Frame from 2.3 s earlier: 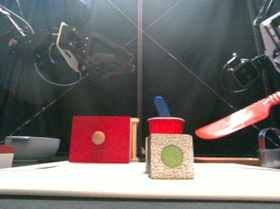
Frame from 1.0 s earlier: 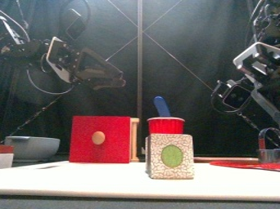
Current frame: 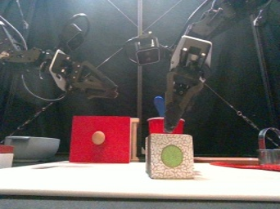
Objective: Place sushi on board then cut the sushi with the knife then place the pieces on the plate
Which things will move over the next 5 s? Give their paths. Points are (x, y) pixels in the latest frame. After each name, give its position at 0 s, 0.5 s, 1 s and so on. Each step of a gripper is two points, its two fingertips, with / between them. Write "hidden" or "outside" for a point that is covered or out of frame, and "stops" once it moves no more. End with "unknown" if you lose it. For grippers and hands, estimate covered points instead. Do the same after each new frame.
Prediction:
sushi piece with green centre: hidden hidden hidden (218, 126) (209, 139) (202, 151) (202, 154) stops
left gripper: (117, 88)/(118, 95) (105, 85)/(105, 93) (104, 87)/(104, 95) (104, 90)/(103, 97) (102, 92)/(101, 98) (100, 94)/(100, 100) (103, 91)/(102, 98) (108, 88)/(106, 95) (110, 88)/(107, 95) (109, 89)/(107, 96) (109, 90)/(106, 97)
right gripper: (168, 132)/(171, 134) (170, 152)/(171, 151) (189, 141)/(191, 140) (209, 129)/(212, 129) (209, 138)/(214, 137) (199, 147)/(211, 148) (211, 137)/(218, 137) (191, 132)/(193, 133) (163, 138)/(166, 140) (160, 144)/(163, 145) (162, 151)/(165, 151)

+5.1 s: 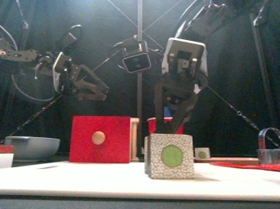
sushi piece with red centre: (162, 155) (162, 155) (162, 155) (162, 155) (162, 155) (162, 155) (166, 149) (177, 135) (187, 120) (202, 120) (225, 143)
left gripper: (108, 90)/(105, 98) (107, 91)/(104, 99) (106, 92)/(103, 100) (105, 93)/(102, 102) (107, 92)/(103, 100) (107, 95)/(103, 103) (106, 98)/(103, 106) (106, 99)/(103, 107) (106, 100)/(103, 107) (105, 101)/(102, 108) (103, 104)/(99, 111)
right gripper: (163, 153)/(165, 153) (184, 152)/(188, 152) (205, 151)/(211, 151) (210, 148)/(220, 148) (197, 128)/(203, 127) (173, 126)/(178, 127) (160, 129)/(164, 133) (174, 121)/(176, 124) (187, 114)/(189, 115) (203, 117)/(206, 118) (221, 139)/(231, 139)

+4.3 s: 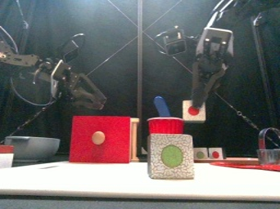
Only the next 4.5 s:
sushi piece with red centre: (194, 111) (217, 135) (235, 153) stops
sushi piece with green centre: (171, 156) (171, 156) (171, 156) (171, 156) (171, 156) (172, 153) (180, 146) (208, 147) (235, 148) (251, 148)
left gripper: (106, 100)/(103, 107) (104, 103)/(100, 110) (103, 105)/(99, 113) (106, 106)/(102, 113) (108, 108)/(104, 114) (107, 110)/(102, 115) (104, 111)/(101, 116) stops
right gripper: (196, 109)/(197, 110) (214, 131)/(222, 131) (223, 145)/(235, 145) (199, 129)/(205, 129) (178, 120)/(177, 122) (175, 137)/(168, 141) (184, 150)/(180, 148) (209, 149)/(210, 148) (235, 148)/(240, 148) (250, 147)/(258, 147)

